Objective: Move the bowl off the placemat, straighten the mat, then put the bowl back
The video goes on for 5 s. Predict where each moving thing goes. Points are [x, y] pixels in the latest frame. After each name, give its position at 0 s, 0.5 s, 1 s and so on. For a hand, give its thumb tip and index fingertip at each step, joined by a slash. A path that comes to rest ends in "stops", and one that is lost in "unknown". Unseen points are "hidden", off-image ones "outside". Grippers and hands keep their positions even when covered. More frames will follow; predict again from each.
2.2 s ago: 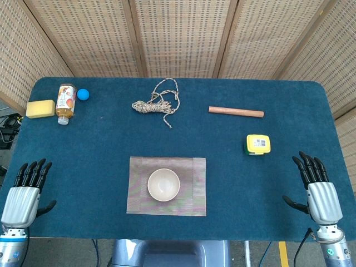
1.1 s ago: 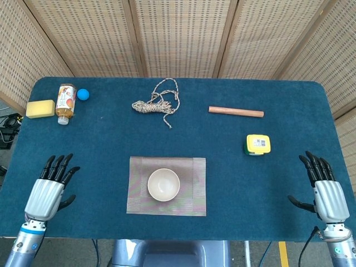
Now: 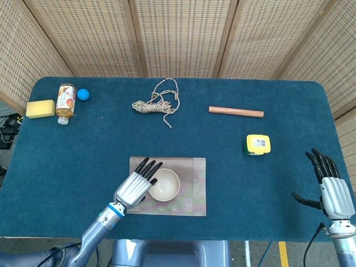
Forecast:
cream bowl: [164, 185] [164, 183] [160, 179] [125, 165] [80, 167] [63, 174] stops
left robot hand: [145, 197]/[156, 182] [152, 193]/[161, 182] [153, 188]/[159, 181] [118, 176]/[123, 169] [73, 182]/[76, 177] [58, 191]/[61, 183] [56, 192]/[61, 173] [58, 192]/[62, 159] [89, 193]/[95, 174] [122, 207]/[131, 192] [124, 212]/[134, 198]
right robot hand: [293, 194]/[306, 153] [292, 194]/[305, 153] [291, 195]/[305, 154] [290, 197]/[302, 155] [286, 199]/[295, 158] [285, 199]/[295, 158] [285, 198]/[296, 157] [286, 198]/[297, 157] [287, 198]/[298, 157] [290, 197]/[303, 155] [291, 196]/[305, 154]

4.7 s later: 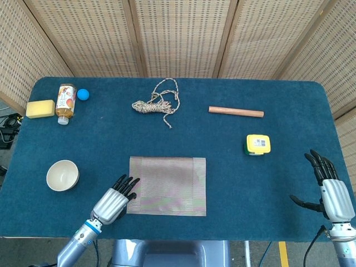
taupe woven placemat: [167, 186] [167, 186] [167, 186] [168, 186] [169, 185] [169, 186] [167, 187] [166, 187] [166, 185] [164, 179] [159, 165]
left robot hand: [125, 212]/[135, 197] [123, 212]/[133, 199] [127, 211]/[135, 199] [130, 210]/[138, 199] [133, 207]/[140, 198] [136, 206]/[144, 195] [136, 208]/[142, 199] [133, 204]/[138, 196] [129, 180]/[133, 173] [126, 149]/[128, 144] [123, 130]/[125, 121]

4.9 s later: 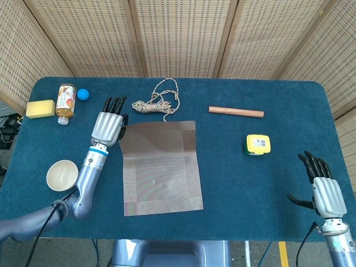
taupe woven placemat: [160, 167] [157, 159] stops
left robot hand: [125, 129]/[126, 125] [119, 133]/[123, 112] [101, 151]/[101, 120] [78, 171]/[74, 133] [64, 184]/[59, 145] [57, 191]/[50, 152] [57, 191]/[50, 152] [57, 190]/[50, 151] stops
right robot hand: [288, 195]/[299, 155] [286, 196]/[296, 156] [282, 199]/[290, 159] [278, 202]/[282, 162] [249, 206]/[249, 167] [220, 210]/[217, 171] [203, 211]/[201, 172] [196, 209]/[195, 171] [192, 208]/[192, 172] [192, 204]/[194, 168] [194, 199]/[197, 169]

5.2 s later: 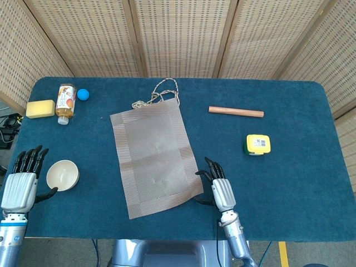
taupe woven placemat: [156, 158] [156, 158] [155, 157] [157, 158] [169, 171] [191, 175] [204, 172] [207, 170] stops
left robot hand: [57, 188]/[48, 149] [57, 188]/[48, 149] [58, 188]/[50, 149] [58, 188]/[50, 149] [61, 190]/[53, 151] [62, 191]/[56, 152] [64, 190]/[58, 152] [67, 190]/[62, 152] [78, 184]/[79, 148] [108, 172]/[118, 144] [128, 172]/[140, 146]
right robot hand: [194, 197]/[196, 174] [195, 194]/[200, 188] [199, 191]/[200, 188] [201, 191]/[203, 188] [220, 198]/[221, 195] [250, 185]/[252, 181] [269, 166]/[270, 161] [279, 166]/[285, 141] [287, 181]/[303, 147] [293, 182]/[312, 147] [296, 180]/[317, 145]

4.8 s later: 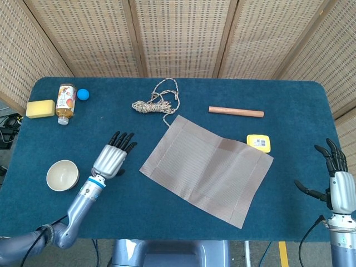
taupe woven placemat: [207, 170] [207, 170] [207, 170] [207, 170] [206, 170] [202, 174] [195, 181] [187, 189] [187, 193] stops
left robot hand: [124, 171]/[136, 144] [133, 174]/[146, 150] [140, 172]/[152, 155] [144, 171]/[154, 161] [145, 170]/[151, 165] [140, 180]/[145, 176] [134, 196]/[138, 192] [130, 214]/[134, 211] [132, 225]/[137, 221] [130, 223]/[147, 207] [103, 218]/[118, 191]
right robot hand: [295, 181]/[315, 146] [298, 179]/[320, 144] [299, 177]/[322, 143] [299, 177]/[322, 143] [299, 178]/[322, 144] [296, 180]/[317, 145] [293, 182]/[313, 147] [291, 185]/[311, 149] [291, 186]/[310, 150] [289, 188]/[308, 151] [284, 191]/[302, 154]

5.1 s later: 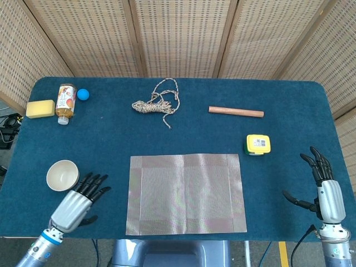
cream bowl: [63, 176] [63, 176] [63, 176] [63, 176] [67, 172] [92, 167] [155, 181] [184, 188] [191, 192] stops
left robot hand: [97, 217]/[110, 188] [60, 197]/[63, 180] [56, 195]/[58, 182] [62, 192]/[63, 184] [67, 189]/[67, 185] [90, 185]/[90, 181] [147, 197]/[150, 192] [176, 201]/[181, 195] [177, 207]/[195, 185] [144, 193]/[159, 161] [76, 189]/[76, 151]
right robot hand: [283, 192]/[301, 155] [280, 195]/[296, 157] [280, 195]/[296, 157] [280, 195]/[296, 157] [280, 195]/[296, 157] [282, 194]/[299, 156] [287, 192]/[307, 154] [291, 190]/[312, 152] [292, 190]/[313, 152] [288, 192]/[308, 154] [281, 197]/[296, 156]

